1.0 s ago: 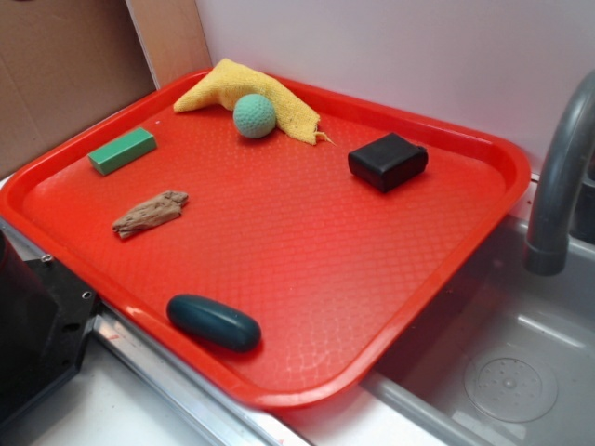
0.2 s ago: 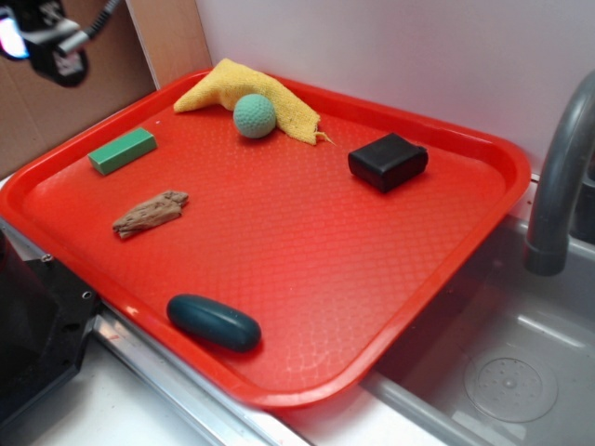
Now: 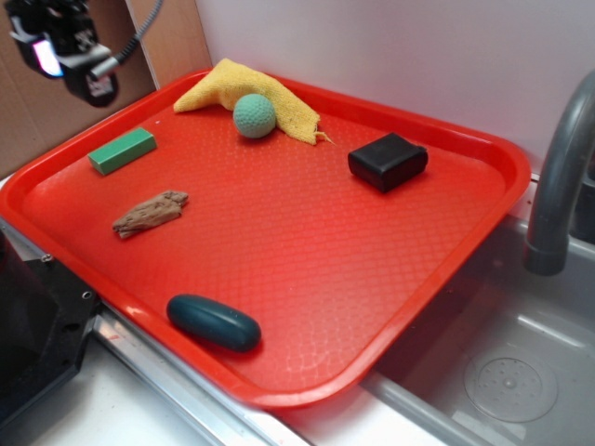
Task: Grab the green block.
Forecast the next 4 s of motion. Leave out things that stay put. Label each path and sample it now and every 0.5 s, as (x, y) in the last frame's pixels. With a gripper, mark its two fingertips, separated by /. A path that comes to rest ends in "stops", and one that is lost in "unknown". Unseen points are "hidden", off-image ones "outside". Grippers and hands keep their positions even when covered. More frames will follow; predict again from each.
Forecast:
green rectangular block: (123, 151) (123, 151) (123, 151) (125, 153) (126, 154) (129, 154) (136, 153) (135, 153) (141, 147)
brown piece of wood: (151, 213) (151, 213) (151, 213) (151, 213) (152, 215) (152, 215) (152, 215) (152, 215) (169, 244)
robot's right gripper: (69, 83)/(108, 104) (95, 120)/(122, 144) (119, 133)/(144, 158) (117, 151)/(139, 178) (123, 156)/(145, 184) (126, 159)/(146, 187) (133, 162)/(150, 182) (133, 161)/(151, 181) (137, 147)/(156, 172)

